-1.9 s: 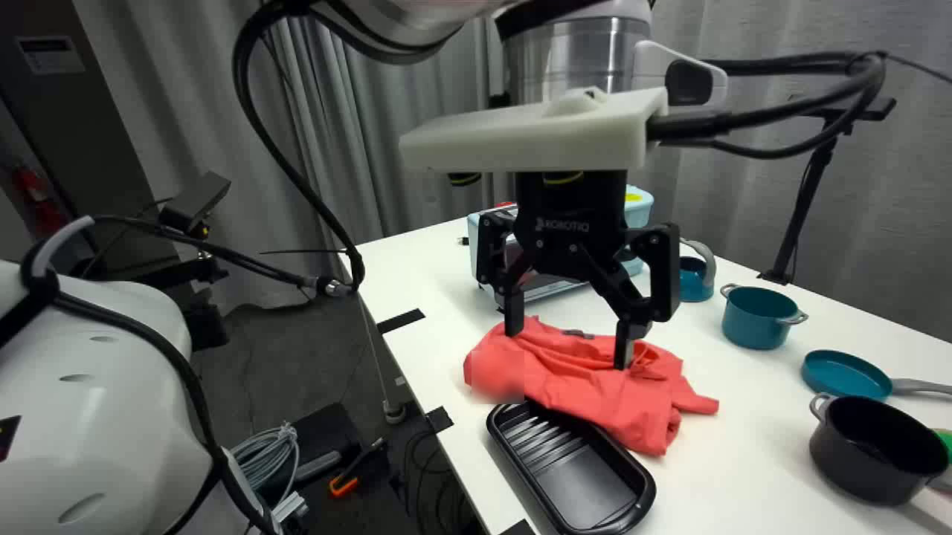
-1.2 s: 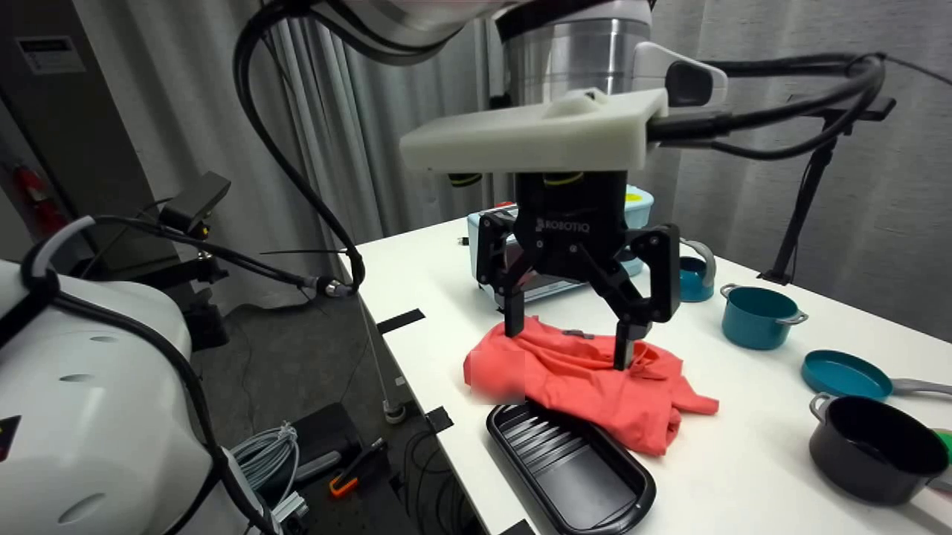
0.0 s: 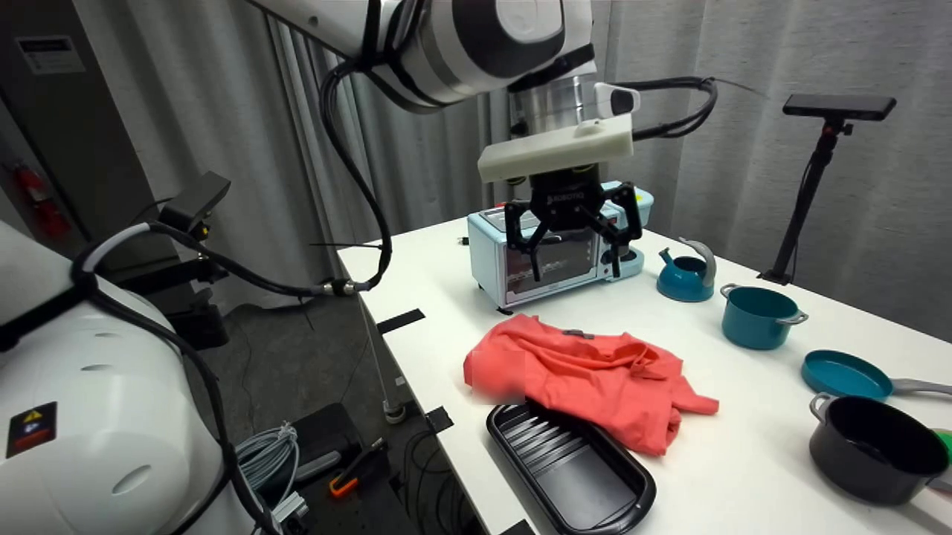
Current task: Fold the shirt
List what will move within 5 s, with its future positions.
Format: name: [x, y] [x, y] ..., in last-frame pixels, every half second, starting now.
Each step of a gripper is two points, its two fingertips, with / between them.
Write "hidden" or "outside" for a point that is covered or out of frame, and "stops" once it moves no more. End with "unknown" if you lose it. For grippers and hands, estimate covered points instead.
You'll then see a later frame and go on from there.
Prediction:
gripper: [618, 274]/[546, 278] [562, 276]/[504, 281] [514, 284]/[463, 284] [514, 287]/[463, 286] [528, 310]/[480, 307] [526, 326]/[483, 322] [529, 347]/[489, 340] [529, 360]/[493, 352] [524, 351]/[511, 348] [517, 331]/[512, 330] [532, 303]/[531, 303]

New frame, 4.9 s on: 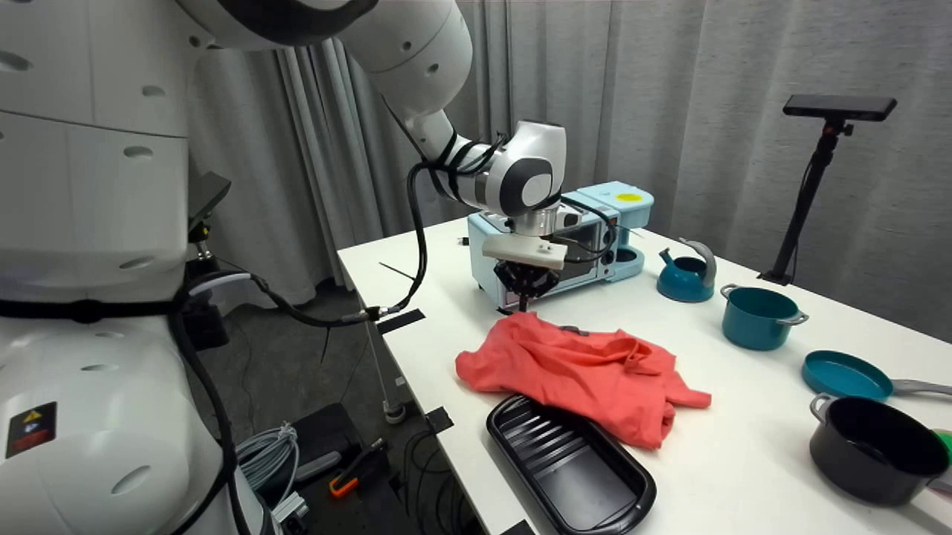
red shirt: [580, 376] [580, 376] [580, 376] [580, 376] [580, 376] [576, 374] [573, 372] [575, 372] [588, 376] [592, 367] [611, 360]
gripper: [525, 309]/[522, 309] [545, 306]/[532, 303] [548, 322]/[512, 313] [535, 338]/[494, 329] [531, 347]/[491, 338] [529, 352]/[488, 343] [512, 362]/[473, 353] [518, 356]/[497, 352] [531, 346]/[526, 345] [551, 319]/[546, 317] [603, 299]/[597, 296]

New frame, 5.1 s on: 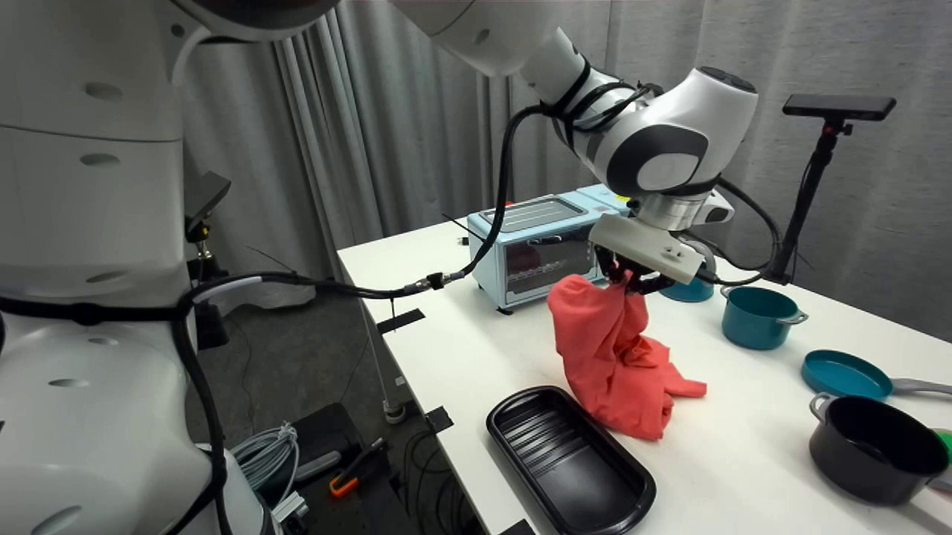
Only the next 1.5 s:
red shirt: [617, 358] [616, 377] stops
gripper: [619, 302]/[613, 299] [670, 342]/[638, 327] [700, 339]/[646, 318] [687, 303]/[631, 285]

